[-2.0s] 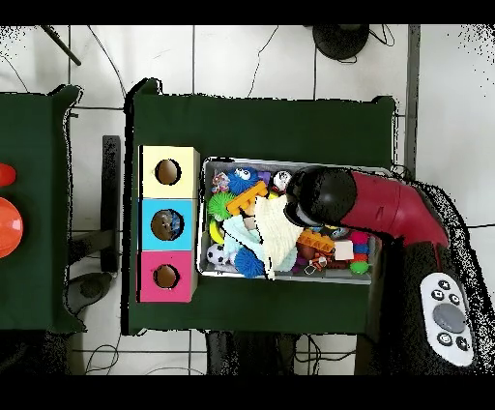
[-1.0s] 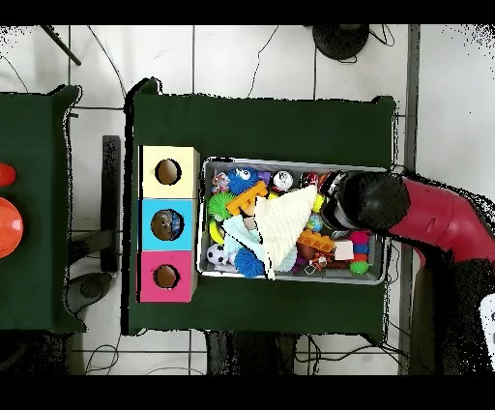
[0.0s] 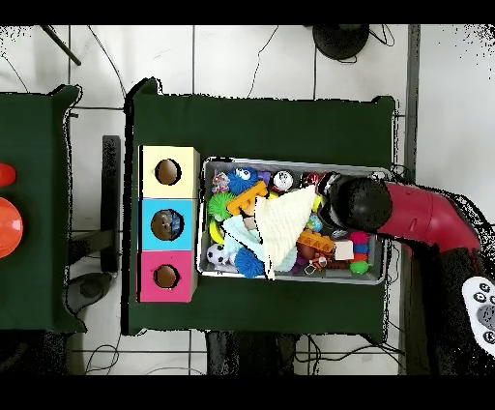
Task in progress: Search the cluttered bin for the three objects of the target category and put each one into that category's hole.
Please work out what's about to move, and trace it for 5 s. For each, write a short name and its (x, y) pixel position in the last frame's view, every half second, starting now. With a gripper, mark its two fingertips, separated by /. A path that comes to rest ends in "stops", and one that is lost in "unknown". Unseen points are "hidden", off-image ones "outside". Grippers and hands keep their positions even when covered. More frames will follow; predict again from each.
robot gripper: (323, 191)/(323, 217) (329, 194)/(329, 220) (330, 195)/(330, 220) (330, 196)/(330, 220) (330, 194)/(330, 220) (329, 194)/(329, 220) (327, 194)/(327, 220) (326, 195)/(326, 220) (332, 199)/(332, 224) (336, 203)/(336, 227) (332, 207)/(332, 231)

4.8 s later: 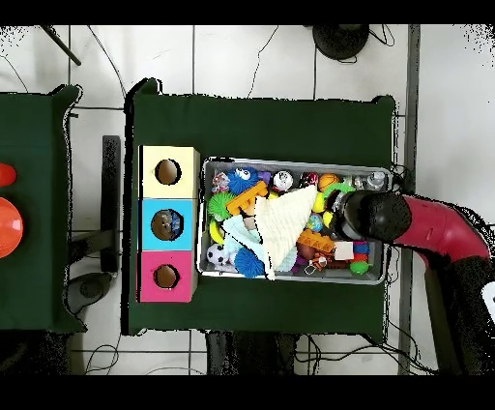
robot gripper: (334, 204)/(334, 228) (330, 212)/(330, 236) (325, 217)/(325, 241) (321, 220)/(321, 243) (315, 222)/(316, 245) (312, 224)/(314, 247) (311, 225)/(312, 248) (309, 224)/(309, 247) (306, 223)/(306, 246) (304, 221)/(304, 244) (299, 221)/(299, 246)

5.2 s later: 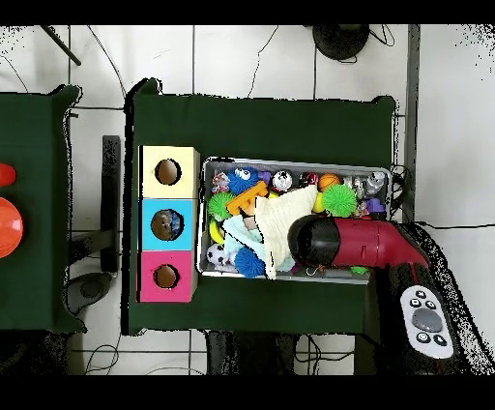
robot gripper: (295, 223)/(295, 248) (290, 225)/(290, 251) (289, 226)/(289, 251) (295, 228)/(295, 253) (306, 229)/(306, 254) (312, 226)/(312, 251) (329, 231)/(329, 255) (339, 234)/(339, 258) (333, 234)/(333, 258) (323, 235)/(323, 259) (319, 235)/(319, 259)

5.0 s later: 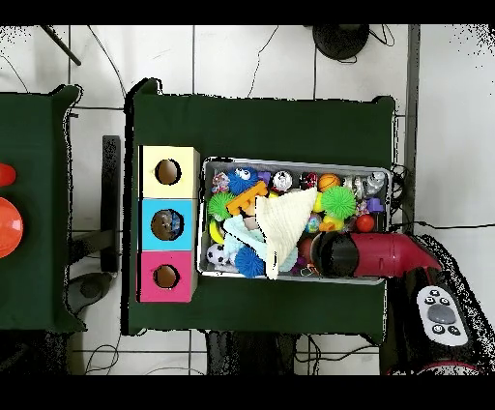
long orange building block: (329, 240) (329, 240) (329, 240) (330, 239) (331, 233) (330, 231) (330, 231) (330, 231) (329, 231) (325, 233) (318, 235)
yellow ball: (333, 224) (333, 224) (333, 224) (333, 223) (333, 220) (332, 219) (332, 219) (332, 218) (331, 215) (328, 213) (325, 213)
robot gripper: (319, 235)/(319, 259) (318, 235)/(318, 259) (322, 236)/(322, 260) (331, 237)/(331, 261) (332, 237)/(332, 260) (332, 237)/(332, 261) (335, 237)/(335, 261) (334, 236)/(335, 259) (332, 234)/(335, 257) (329, 231)/(334, 254) (325, 228)/(333, 249)

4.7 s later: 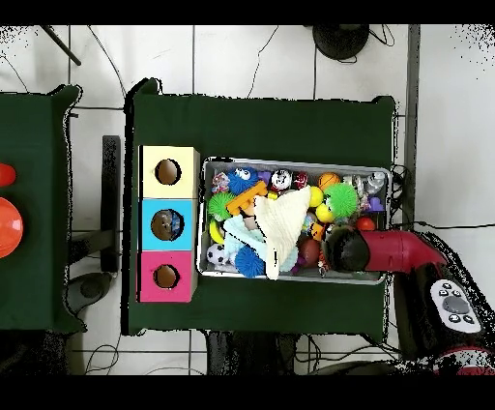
robot gripper: (328, 230)/(334, 252) (323, 226)/(333, 247) (321, 222)/(334, 241) (317, 219)/(331, 236) (313, 218)/(329, 233) (315, 219)/(332, 234) (320, 220)/(337, 235) (327, 222)/(344, 237) (330, 224)/(347, 239) (328, 228)/(345, 243) (325, 233)/(342, 248)

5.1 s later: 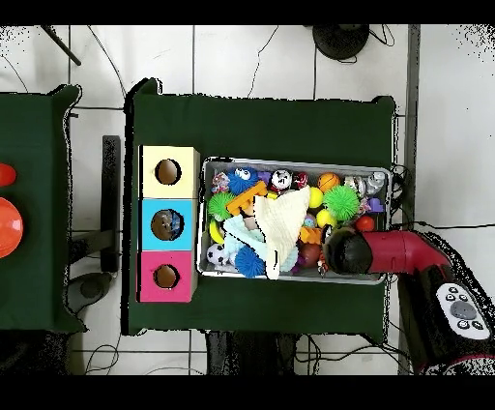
green spiky ball: (341, 202) (341, 203) (340, 205) (336, 205) (332, 204) stops
robot gripper: (325, 234)/(342, 249) (326, 237)/(344, 251) (326, 240)/(342, 254) (329, 241)/(345, 254) (334, 241)/(350, 253) (335, 241)/(352, 253) (335, 241)/(352, 253) (334, 242)/(351, 254) (334, 242)/(350, 255) (335, 240)/(351, 253) (332, 236)/(349, 248)

